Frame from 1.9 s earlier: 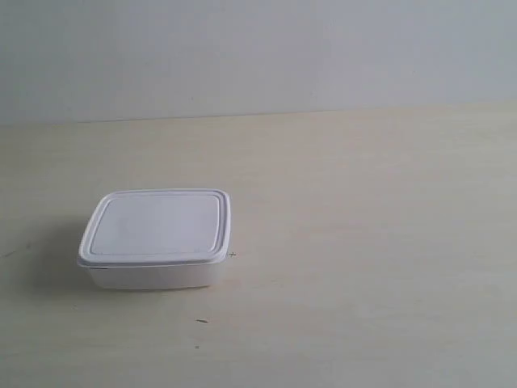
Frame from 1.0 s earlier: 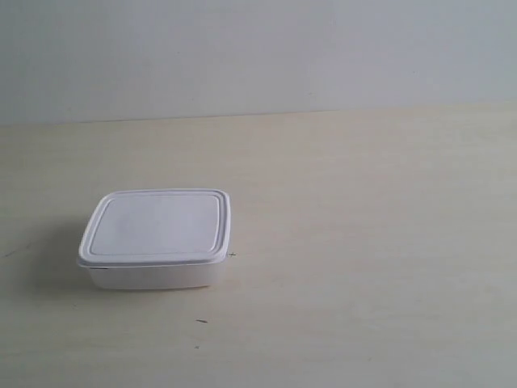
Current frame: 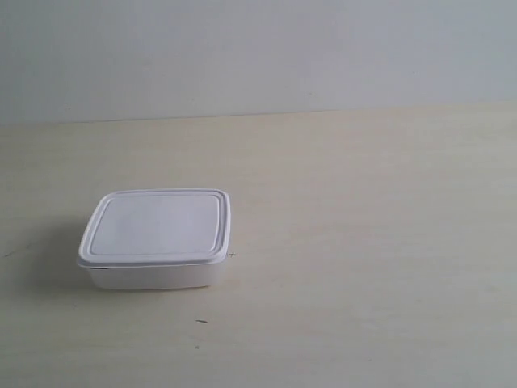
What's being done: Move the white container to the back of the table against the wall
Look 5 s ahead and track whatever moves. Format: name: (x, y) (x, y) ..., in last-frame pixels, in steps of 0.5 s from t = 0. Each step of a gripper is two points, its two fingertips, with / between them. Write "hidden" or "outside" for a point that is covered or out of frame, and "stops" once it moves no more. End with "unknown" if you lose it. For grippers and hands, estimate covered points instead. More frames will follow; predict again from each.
white lidded container: (155, 238) (155, 238) (155, 238) (155, 238) (155, 238) (155, 238) (155, 238) (156, 237) (163, 226) (176, 212) (188, 196)
robot's left gripper: outside outside (14, 153)/(15, 153) (43, 238)/(44, 238) (41, 345)/(42, 345) (61, 317)/(61, 317) (82, 292)/(82, 292) (90, 277)/(90, 276) (95, 263)/(96, 263) (119, 242)/(119, 242) (142, 239)/(142, 239)
robot's right gripper: outside outside (354, 131)/(354, 131) (240, 176)/(241, 176) (166, 310)/(166, 309) (171, 319)/(171, 319) (178, 302)/(179, 302) (181, 283)/(181, 283) (201, 275)/(201, 275) (205, 258)/(205, 258) (212, 229)/(213, 229)

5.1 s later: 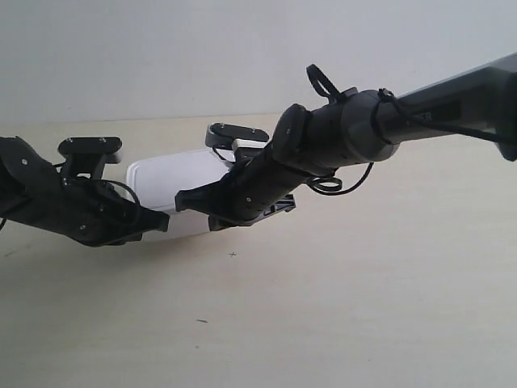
white lidded container: (190, 193) (194, 182) (201, 167) (205, 157) (208, 149) (211, 143) (213, 138) (215, 134) (216, 129) stops
robot's left gripper: (145, 233)/(146, 233) (152, 215)/(152, 215) (166, 194)/(166, 194) (170, 189)/(171, 189) (179, 171)/(179, 171) (182, 165)/(182, 165) (184, 157)/(185, 157) (188, 158)/(188, 158) (190, 148)/(191, 148) (196, 149)/(196, 149) (196, 151)/(197, 151)
robot's right gripper: (211, 226)/(211, 226) (218, 219)/(218, 219) (226, 191)/(227, 191) (228, 191)/(228, 191) (235, 180)/(236, 180) (236, 171)/(236, 171) (247, 163)/(248, 163) (247, 152)/(247, 152) (247, 143)/(247, 143) (248, 140)/(248, 140) (257, 132)/(257, 132)

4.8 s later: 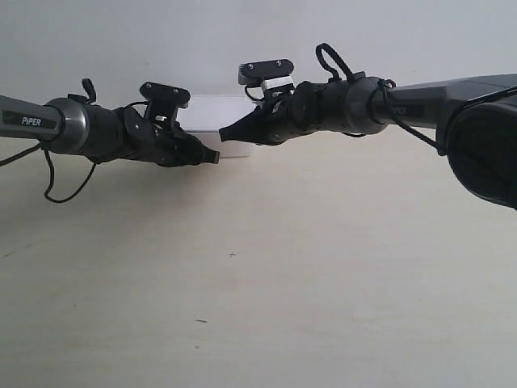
robot's left gripper: (196, 152)/(196, 152) (202, 138)/(203, 138) (212, 138)/(212, 138) (220, 138)/(220, 138) (221, 146)/(221, 146) (206, 155)/(207, 155) (131, 106)/(131, 107) (52, 59)/(53, 59) outside stops
robot's right gripper: (251, 134)/(251, 134) (258, 104)/(259, 104) (264, 86)/(264, 86) (265, 88)/(265, 88) (266, 92)/(266, 92) (266, 95)/(267, 95) (268, 100)/(268, 100) (295, 79)/(296, 79) (512, 142)/(513, 142) outside outside

